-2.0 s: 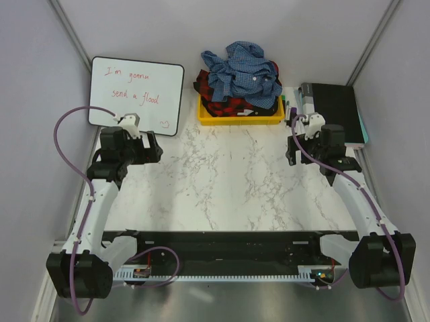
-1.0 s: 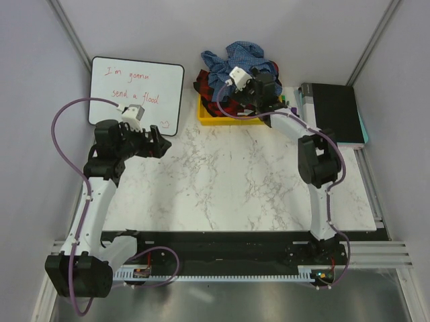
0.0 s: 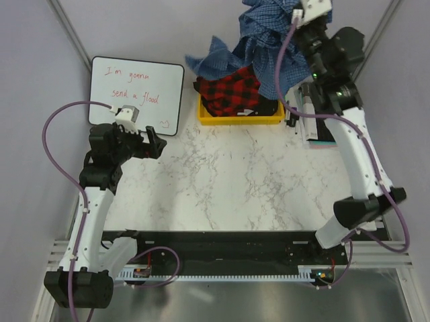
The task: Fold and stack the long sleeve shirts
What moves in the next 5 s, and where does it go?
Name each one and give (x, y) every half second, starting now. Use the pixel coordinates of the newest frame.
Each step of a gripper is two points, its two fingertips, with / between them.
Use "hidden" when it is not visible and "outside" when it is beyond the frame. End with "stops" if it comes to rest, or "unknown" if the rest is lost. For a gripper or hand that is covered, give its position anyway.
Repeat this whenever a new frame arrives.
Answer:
blue checked long sleeve shirt: (262, 47) (260, 127) (247, 179) (247, 180) (247, 180) (247, 180) (247, 180) (242, 174) (232, 165) (228, 167) (228, 167)
robot's left gripper: (144, 138)/(165, 141) (144, 138)/(165, 142) (175, 156)/(187, 173) (230, 221)/(223, 237) (245, 226)/(236, 241) (253, 217)/(245, 233) (246, 222)/(245, 224) (231, 148)/(231, 148) (181, 119)/(181, 119) (171, 111)/(171, 111) (170, 110)/(170, 110)
robot's right gripper: (292, 1)/(292, 1) (270, 79)/(270, 79) (273, 146)/(290, 134) (285, 168)/(299, 168) (284, 172)/(298, 171) (283, 173)/(296, 172) (283, 174)/(295, 173) (284, 160)/(296, 157) (268, 177)/(277, 162) (238, 185)/(241, 173) (248, 179)/(251, 170)

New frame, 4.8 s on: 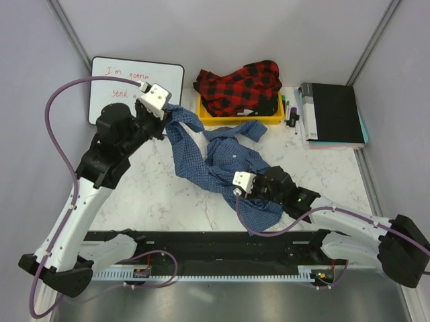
blue checked long sleeve shirt: (226, 167) (232, 166) (233, 166) (233, 166) (233, 166) (233, 166) (242, 165) (259, 165) (270, 165) stops
robot's left gripper: (171, 110)/(171, 110) (167, 110)/(167, 110) (168, 107)/(168, 107) (168, 107)/(168, 107) (164, 105)/(164, 105) (166, 106)/(166, 106) (171, 104)/(171, 104) (320, 173)/(319, 181) (256, 199)/(254, 222) (264, 198)/(259, 217) (247, 198)/(246, 199)
robot's right gripper: (243, 186)/(246, 176) (262, 161)/(265, 152) (256, 170)/(259, 157) (253, 160)/(255, 150) (251, 152)/(252, 151) (249, 155)/(249, 150) (250, 133)/(250, 133) (269, 99)/(269, 99) (287, 94)/(287, 94) (290, 97)/(290, 97) (292, 98)/(292, 98)

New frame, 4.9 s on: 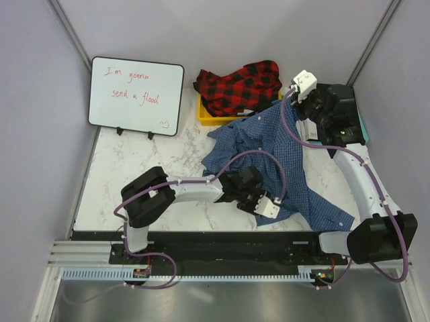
blue checked long sleeve shirt: (270, 166) (261, 166) (251, 166) (257, 163) (264, 160) (266, 160) (258, 168) (255, 170) stops
robot's left gripper: (259, 200)/(255, 209) (187, 178)/(187, 178) (189, 174)/(188, 192) (205, 201)/(203, 217) (199, 210)/(199, 210) (150, 163)/(150, 163) (160, 164)/(160, 180) (183, 177)/(182, 194) (191, 198)/(191, 198) (183, 203)/(183, 203) (183, 204)/(183, 204)
robot's right gripper: (291, 97)/(291, 97) (295, 104)/(295, 104) (294, 125)/(294, 125) (300, 110)/(300, 110) (307, 101)/(307, 101) (316, 104)/(316, 104) (298, 139)/(298, 139) (299, 137)/(299, 137) (295, 142)/(299, 140) (309, 157)/(319, 153) (298, 195)/(305, 190)

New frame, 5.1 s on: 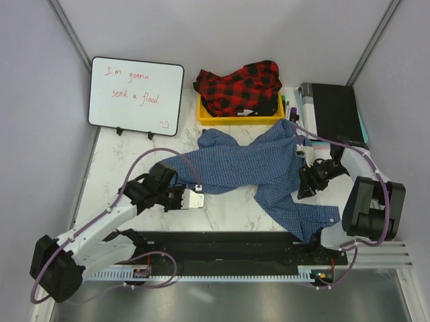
blue checked long sleeve shirt: (254, 170) (254, 170) (259, 168) (260, 160) (259, 155) (255, 160) (253, 162) (251, 162) stops
robot's left gripper: (187, 203)/(187, 203) (189, 199)/(189, 201) (184, 188)/(186, 195) (187, 195)/(188, 203) (195, 203)/(194, 207) (182, 167)/(182, 174) (203, 194)/(202, 200) (195, 211)/(195, 212) (196, 202)/(195, 212) (201, 203)/(205, 213) (204, 205)/(208, 214)
robot's right gripper: (298, 197)/(304, 191) (293, 184)/(296, 182) (299, 152)/(299, 152) (307, 106)/(307, 106) (306, 102)/(306, 102) (287, 119)/(287, 119) (294, 116)/(294, 116) stops

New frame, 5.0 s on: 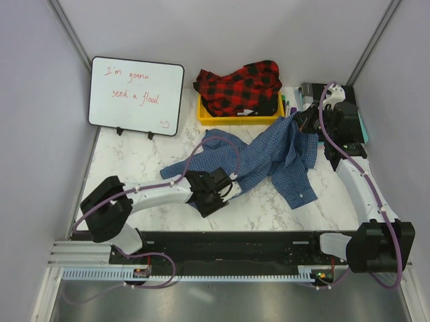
blue checked long sleeve shirt: (249, 162) (261, 154) (267, 149) (264, 152) (259, 160) (260, 159) (282, 119) (283, 128) (265, 156) (254, 176) (250, 184)
robot's left gripper: (204, 205)/(208, 214) (203, 206)/(203, 206) (178, 175)/(178, 175) (178, 189)/(182, 208) (206, 203)/(207, 216) (207, 213)/(207, 213) (178, 103)/(178, 103) (88, 74)/(88, 74) (70, 52)/(70, 52) (166, 110)/(166, 110) (184, 121)/(184, 121)
robot's right gripper: (295, 116)/(295, 116) (296, 116)/(296, 116) (328, 93)/(328, 93) (318, 118)/(318, 118) (316, 127)/(316, 127) (316, 127)/(316, 127) (356, 57)/(356, 57) outside outside (325, 97)/(325, 97) (294, 117)/(299, 116)

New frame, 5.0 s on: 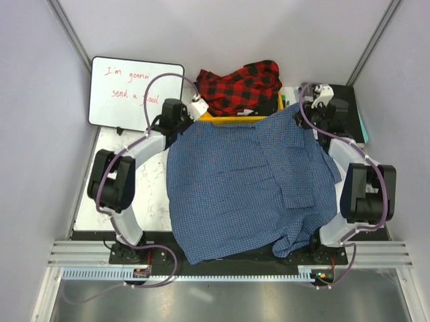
blue checked long sleeve shirt: (250, 184) (250, 184) (250, 184) (250, 184) (249, 184) (247, 183) (245, 183) (242, 189) stops
robot's left gripper: (184, 119)/(184, 119) (181, 119)/(190, 130) (231, 201)/(227, 221) (275, 253)/(263, 266) (288, 249)/(285, 252) (275, 230)/(275, 230) (256, 236)/(256, 236) (244, 268)/(238, 272) (237, 206)/(236, 215) (240, 242)/(237, 250) (244, 253)/(239, 260)
robot's right gripper: (294, 115)/(300, 114) (320, 108)/(341, 102) (312, 174)/(322, 163) (312, 186)/(321, 179) (312, 192)/(320, 186) (312, 194)/(320, 188) (312, 194)/(319, 187) (314, 191)/(318, 187) (316, 200)/(318, 196) (310, 205)/(312, 202) (315, 202)/(317, 200)

